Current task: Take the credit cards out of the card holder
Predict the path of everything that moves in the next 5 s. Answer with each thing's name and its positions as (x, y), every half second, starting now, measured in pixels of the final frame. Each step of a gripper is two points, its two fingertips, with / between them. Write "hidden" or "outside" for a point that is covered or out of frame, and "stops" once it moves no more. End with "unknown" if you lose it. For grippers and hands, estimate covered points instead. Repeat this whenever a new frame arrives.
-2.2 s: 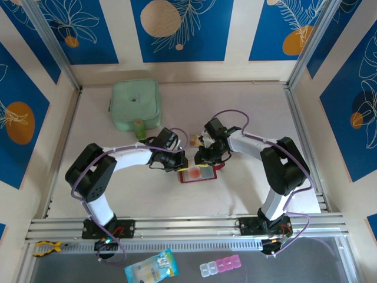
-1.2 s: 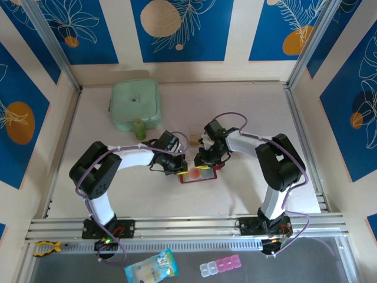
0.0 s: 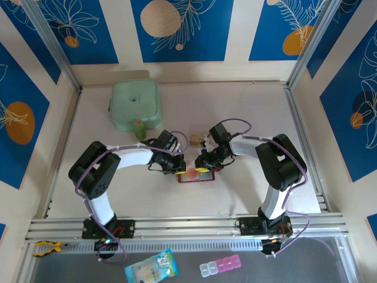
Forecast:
first red and white card: (192, 171) (191, 170) (195, 169) (201, 162) (207, 141) (206, 127) (203, 125) (203, 126) (202, 128) stops
robot's left gripper: (186, 169)/(186, 169) (185, 169)/(185, 169) (183, 169)/(183, 169) (181, 169)/(181, 169) (181, 165)/(182, 164) (178, 163)/(180, 162) (175, 163)/(178, 163) stops
robot's right gripper: (199, 164)/(201, 165) (198, 163)/(200, 164) (201, 162)/(202, 162) (209, 156)/(209, 156) (218, 137)/(218, 137) (215, 117)/(215, 117) (213, 122)/(213, 121) (213, 120)/(213, 120) (212, 120)/(212, 120) (211, 119)/(212, 116) (206, 122)/(207, 120)

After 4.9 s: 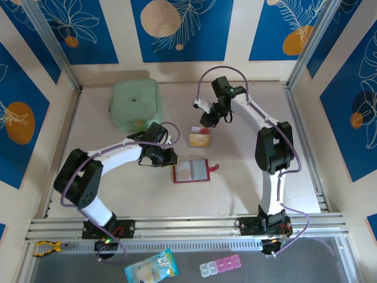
robot's left gripper: (174, 161)/(177, 161) (174, 165)/(176, 165) (176, 168)/(176, 168) (175, 171)/(175, 171) (175, 171)/(175, 171) (175, 172)/(175, 172) (174, 172)/(175, 172) (174, 169)/(175, 168) (179, 165)/(182, 164) (180, 168)/(184, 166) (183, 167)/(186, 165)
robot's right gripper: (207, 120)/(208, 118) (204, 134)/(205, 133) (198, 148)/(198, 148) (192, 155)/(194, 155) (187, 161)/(192, 162) (185, 164)/(190, 165) (190, 163)/(194, 164) (192, 165)/(194, 165) (193, 165)/(194, 166) (193, 165)/(194, 166) (192, 162)/(194, 162)

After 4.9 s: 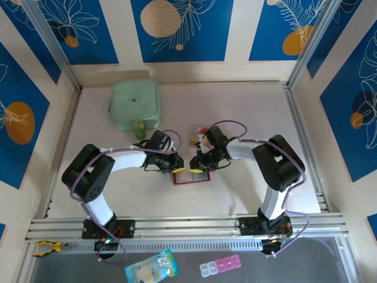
robot's left gripper: (183, 167)/(185, 166) (189, 161)/(192, 160) (197, 161)/(202, 159) (202, 165)/(207, 163) (203, 170)/(209, 168) (203, 166)/(208, 165) (184, 166)/(187, 165) (179, 170)/(179, 169) stops
robot's right gripper: (192, 164)/(194, 165) (196, 155)/(198, 155) (210, 151)/(213, 152) (215, 153)/(218, 154) (216, 153)/(219, 155) (215, 154)/(218, 155) (204, 159)/(207, 160) (196, 161)/(199, 162) (193, 163)/(196, 164) (190, 165)/(194, 166) (190, 165)/(193, 166)

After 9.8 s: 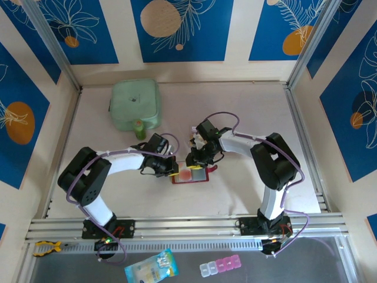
second red and white card: (185, 172) (185, 172) (186, 171) (189, 170) (192, 170) (193, 169) (193, 170) (193, 170) (196, 165) (200, 155) (201, 146)
robot's right gripper: (191, 161)/(195, 162) (191, 165)/(195, 165) (190, 165)/(194, 166) (191, 165)/(193, 165) (195, 165)/(196, 165) (203, 162)/(204, 162) (199, 163)/(201, 163) (198, 165)/(198, 165) (199, 164)/(199, 164) (206, 152)/(206, 152) (216, 131)/(216, 131)

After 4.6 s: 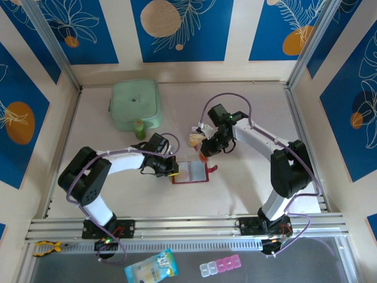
second red and white card: (201, 153) (201, 145) (201, 136) (201, 127) (199, 130) stops
robot's right gripper: (208, 150)/(208, 150) (217, 128)/(217, 128) (212, 120)/(212, 120) (212, 122)/(213, 120) (213, 120)/(214, 118) (207, 129)/(207, 129) (196, 143)/(196, 143) (190, 154)/(192, 154) (186, 163)/(189, 163) (186, 166)/(188, 166) (189, 165)/(192, 166)

